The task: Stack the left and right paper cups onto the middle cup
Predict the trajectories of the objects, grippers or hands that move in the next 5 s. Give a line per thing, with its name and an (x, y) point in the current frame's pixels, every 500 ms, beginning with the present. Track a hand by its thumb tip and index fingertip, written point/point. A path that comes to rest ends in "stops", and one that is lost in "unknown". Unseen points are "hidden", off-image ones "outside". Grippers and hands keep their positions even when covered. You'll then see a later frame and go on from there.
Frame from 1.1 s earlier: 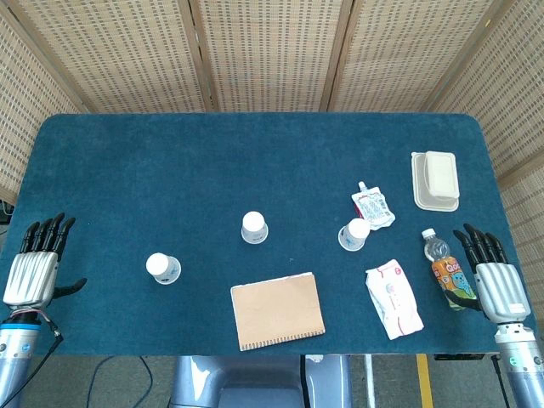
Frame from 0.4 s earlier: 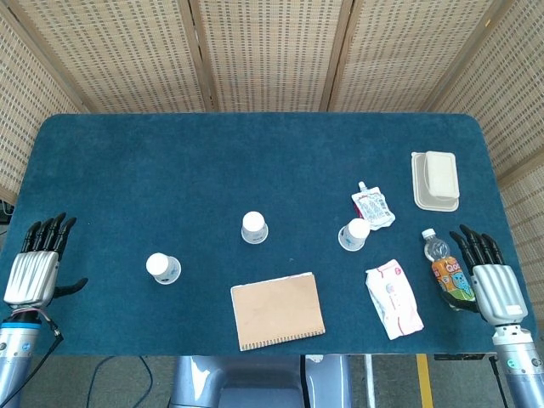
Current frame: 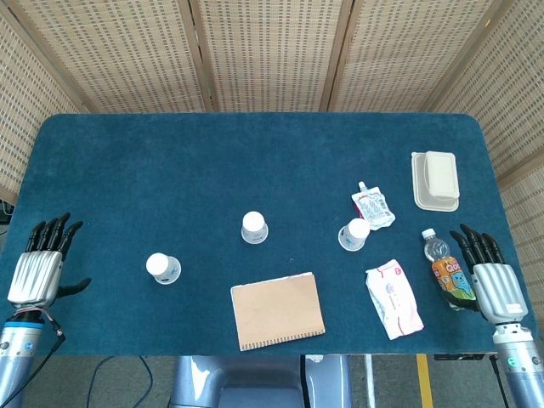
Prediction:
white paper cup: (163, 268) (163, 268) (163, 268) (164, 268) (166, 264) (177, 248) (218, 223) (250, 221) (254, 227) stops
left robot hand: (91, 280)/(82, 223) (112, 277)/(114, 234) (132, 281)/(142, 241) (153, 281)/(164, 246) (161, 276)/(169, 249) (170, 261)/(179, 233) (211, 236)/(222, 209) (244, 232)/(259, 199) (225, 241)/(242, 196) (162, 249)/(172, 200) (107, 272)/(108, 220)
right robot hand: (442, 292)/(450, 231) (445, 290)/(454, 229) (447, 289)/(458, 228) (449, 287)/(463, 226) (452, 286)/(467, 225) (455, 285)/(471, 224) (461, 282)/(480, 220) (469, 279)/(490, 218) (469, 278)/(491, 218) (461, 280)/(479, 220) (432, 271)/(436, 222)

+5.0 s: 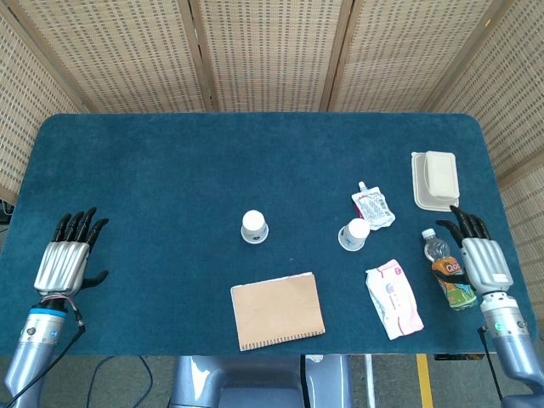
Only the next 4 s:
white paper cup: (354, 235) (354, 235) (354, 235) (350, 233) (323, 228) (289, 224) (258, 221) (254, 226) (254, 226)
left robot hand: (107, 272)/(108, 220) (101, 268)/(100, 217) (100, 267)/(99, 217) (100, 267)/(99, 218) (100, 267)/(98, 217) (100, 267)/(98, 217) (100, 267)/(99, 218) (101, 267)/(100, 218) (100, 267)/(98, 213)
right robot hand: (432, 271)/(436, 222) (386, 251)/(380, 206) (365, 247)/(358, 211) (360, 245)/(355, 216) (335, 240)/(328, 212) (300, 235)/(292, 208) (269, 232)/(260, 205) (267, 235)/(252, 195) (317, 247)/(304, 196)

